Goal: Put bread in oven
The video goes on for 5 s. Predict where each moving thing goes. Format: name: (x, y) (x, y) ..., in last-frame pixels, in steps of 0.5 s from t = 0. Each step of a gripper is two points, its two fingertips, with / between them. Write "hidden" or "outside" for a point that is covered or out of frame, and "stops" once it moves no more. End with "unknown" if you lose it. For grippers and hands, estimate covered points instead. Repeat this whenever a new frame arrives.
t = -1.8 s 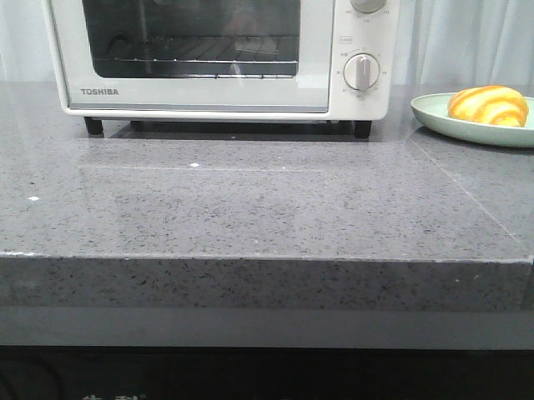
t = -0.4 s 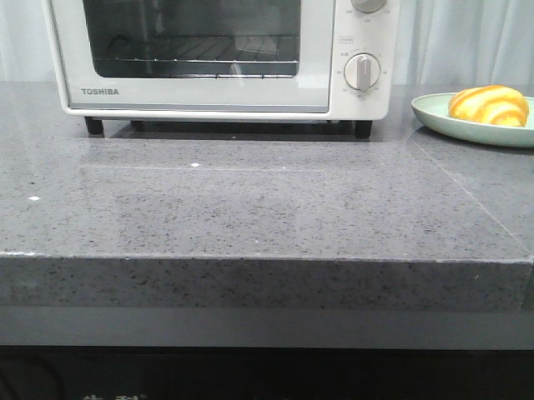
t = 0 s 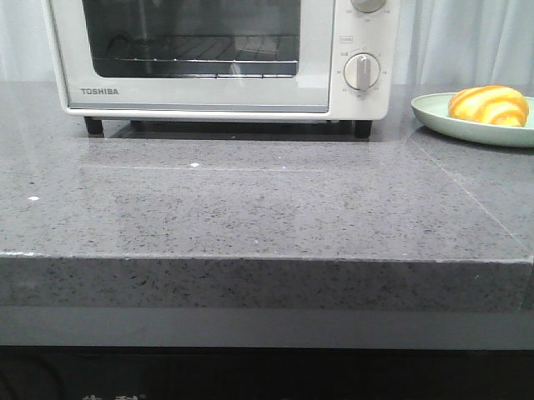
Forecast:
oven door with glass window: (192, 43) (192, 43) (192, 43) (192, 43) (189, 45) (183, 49) (182, 100) (182, 138) stops
robot's right gripper: outside outside outside outside outside outside outside outside (512, 63)/outside (476, 112)/outside (485, 123)/(519, 125)

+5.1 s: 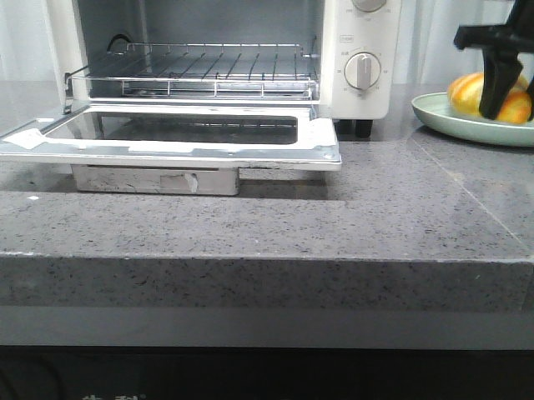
golden croissant: (490, 97) (522, 14) hidden (355, 12) (213, 13) (219, 33) (229, 42) (235, 47) stops
robot's right gripper: (487, 111)/(521, 113) outside outside (372, 31)/(420, 51) (206, 30)/(252, 34) (213, 46)/(247, 41) (226, 59)/(259, 53) (210, 12)/(270, 6) outside outside outside

